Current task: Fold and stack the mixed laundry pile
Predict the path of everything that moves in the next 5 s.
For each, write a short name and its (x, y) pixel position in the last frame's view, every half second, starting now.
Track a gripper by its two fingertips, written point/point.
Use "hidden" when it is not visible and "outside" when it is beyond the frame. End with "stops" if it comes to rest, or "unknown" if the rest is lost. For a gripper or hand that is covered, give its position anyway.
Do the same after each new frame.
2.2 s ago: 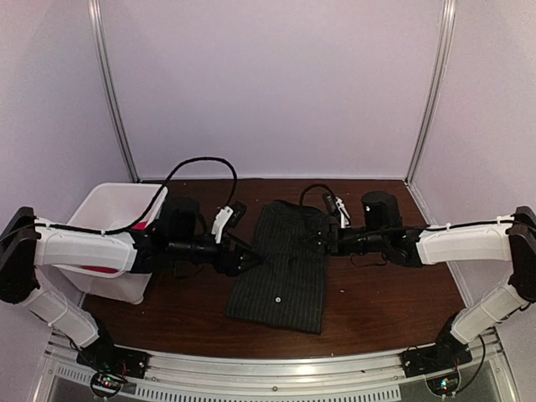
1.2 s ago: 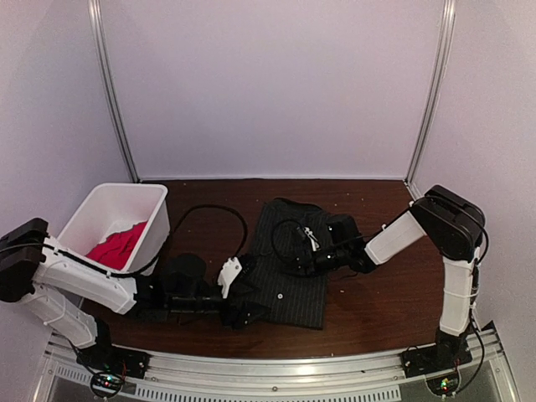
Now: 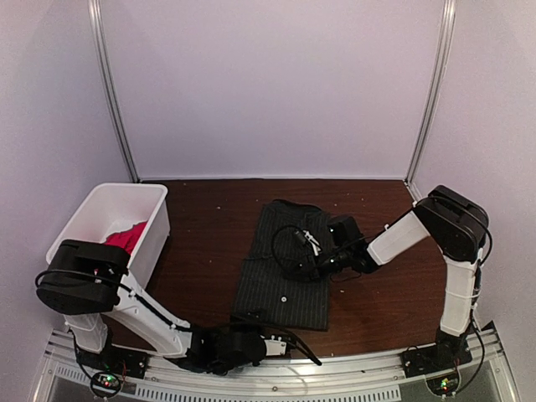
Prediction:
dark pinstriped shirt: (286, 268) (287, 278) (293, 297) (297, 295) (296, 290) (293, 288) (284, 307) (286, 317) (287, 317) (287, 311) (287, 300)
robot's left gripper: (264, 311)/(263, 322) (270, 322)/(270, 323) (269, 340)/(268, 341) (271, 311)/(271, 313) (284, 263)/(284, 265) (286, 265)/(286, 268) (277, 300)/(277, 305) (285, 285)/(284, 305) (287, 291)/(286, 311) (287, 293)/(287, 294) (288, 260)/(288, 261)
robot's right gripper: (284, 278)/(288, 276) (284, 283)/(289, 282) (284, 241)/(291, 240) (299, 246)/(306, 245) (295, 251)/(300, 251) (290, 256)/(295, 255) (286, 259)/(293, 258) (296, 245)/(299, 245) (290, 273)/(291, 274) stops

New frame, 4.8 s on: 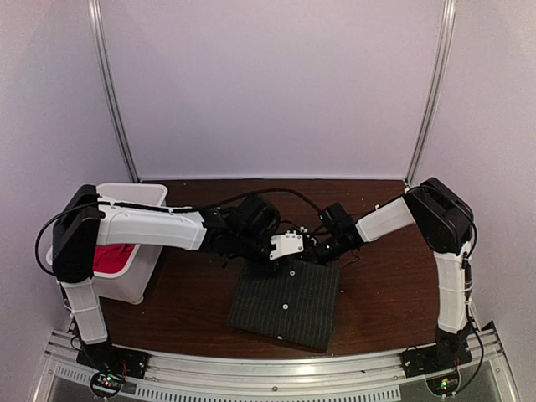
dark pinstriped shirt: (286, 300) (288, 299) (289, 299) (291, 296) (292, 295) (292, 294) (292, 294) (292, 291) (292, 280) (289, 273) (288, 272)
robot's left gripper: (287, 263)/(287, 264) (289, 263)/(289, 264) (293, 261)/(293, 262) (297, 252)/(297, 253) (297, 252)/(298, 256) (266, 215)/(275, 231) (262, 242)/(271, 253) (265, 247)/(265, 248) (258, 249)/(258, 249) (255, 249)/(255, 249) (250, 244)/(250, 244)
robot's right gripper: (288, 273)/(288, 273) (293, 250)/(295, 251) (288, 263)/(289, 264) (287, 265)/(288, 265) (288, 254)/(293, 256) (339, 207)/(348, 211) (341, 258)/(351, 261) (335, 266)/(336, 267) (331, 250)/(331, 250) (326, 244)/(326, 244) (324, 239)/(324, 239)

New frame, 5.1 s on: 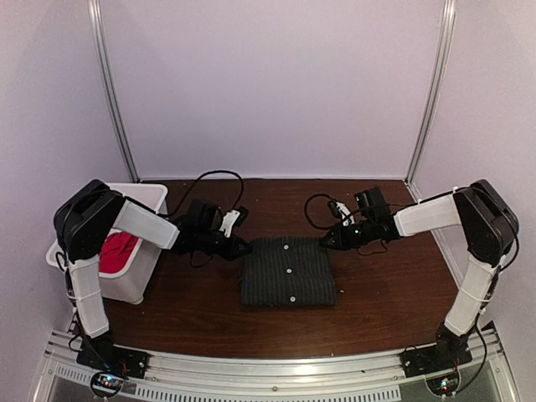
dark pinstriped shirt: (287, 271) (279, 267) (278, 266) (278, 266) (278, 266) (276, 265) stops
robot's left gripper: (250, 250)/(250, 250) (242, 243)/(252, 247) (272, 216)/(288, 226) (302, 261)/(319, 273) (309, 261)/(326, 274) (311, 274)/(313, 276) (310, 263)/(310, 263) (308, 268)/(308, 268) (308, 267)/(309, 267) (309, 266)/(309, 266) (282, 252)/(297, 259)
robot's right gripper: (322, 243)/(322, 243) (332, 234)/(339, 236) (345, 264)/(349, 267) (348, 255)/(351, 259) (351, 255)/(354, 259) (350, 254)/(353, 259) (333, 262)/(335, 266) (319, 259)/(321, 264) (311, 265)/(313, 269) (306, 261)/(307, 266) (306, 263)/(306, 263)

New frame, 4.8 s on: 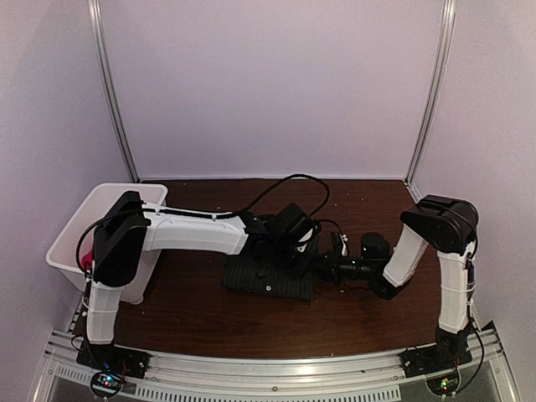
robot's left gripper: (301, 264)/(310, 269) (235, 234)/(248, 236) (232, 253)/(243, 254) (238, 258)/(240, 258) (237, 256)/(237, 256) (236, 255)/(236, 255) (240, 254)/(249, 255) (222, 231)/(248, 235) (241, 232)/(265, 239) (250, 232)/(270, 235) (260, 227)/(277, 234)
robot's right gripper: (305, 262)/(305, 262) (308, 267)/(308, 267) (307, 271)/(307, 271) (307, 272)/(307, 272) (311, 271)/(311, 271) (316, 271)/(316, 271) (312, 270)/(312, 270) (321, 242)/(327, 247) (299, 225)/(305, 230) (300, 223)/(305, 228) (293, 219)/(297, 224)

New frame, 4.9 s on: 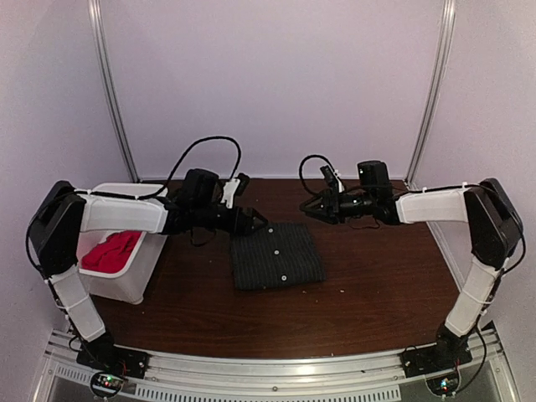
dark pinstriped shirt: (276, 255) (276, 255) (275, 255) (274, 256) (273, 257) (273, 260) (272, 264) (269, 266) (284, 254) (360, 202) (345, 222)
robot's left gripper: (249, 221)/(268, 225) (258, 271)/(274, 276) (248, 242)/(269, 264) (306, 267)/(308, 290) (308, 286)/(308, 286) (314, 279)/(314, 280) (309, 282)/(309, 282) (305, 287)/(305, 287) (289, 255)/(296, 277) (242, 222)/(260, 242) (207, 210)/(230, 225)
robot's right gripper: (300, 209)/(306, 214) (293, 267)/(297, 272) (316, 251)/(320, 257) (337, 249)/(342, 256) (334, 255)/(340, 269) (318, 257)/(322, 275) (307, 248)/(308, 262) (297, 243)/(299, 251) (313, 236)/(314, 236) (379, 179)/(379, 179) (329, 196)/(329, 196)

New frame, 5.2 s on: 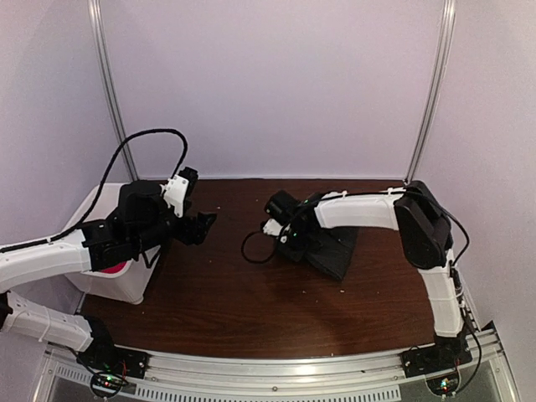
dark pinstriped shirt: (323, 241) (299, 264) (299, 265) (296, 276) (291, 281) (289, 282) (288, 283) (287, 283) (288, 283) (289, 278) (288, 277)
robot's left gripper: (191, 204)/(215, 216) (168, 209)/(193, 211) (238, 242)/(255, 251) (250, 265)/(264, 272) (227, 249)/(245, 255) (236, 306)/(252, 313) (252, 311)/(254, 311) (241, 304)/(250, 308) (253, 274)/(267, 281) (245, 273)/(259, 277) (234, 239)/(252, 245)
robot's right gripper: (295, 250)/(295, 250) (253, 277)/(267, 259) (310, 201)/(323, 199) (321, 257)/(333, 255) (336, 267)/(347, 266) (334, 294)/(344, 292) (328, 303)/(328, 303) (327, 314)/(333, 315) (314, 273)/(321, 275) (311, 282)/(319, 284) (312, 259)/(320, 258)

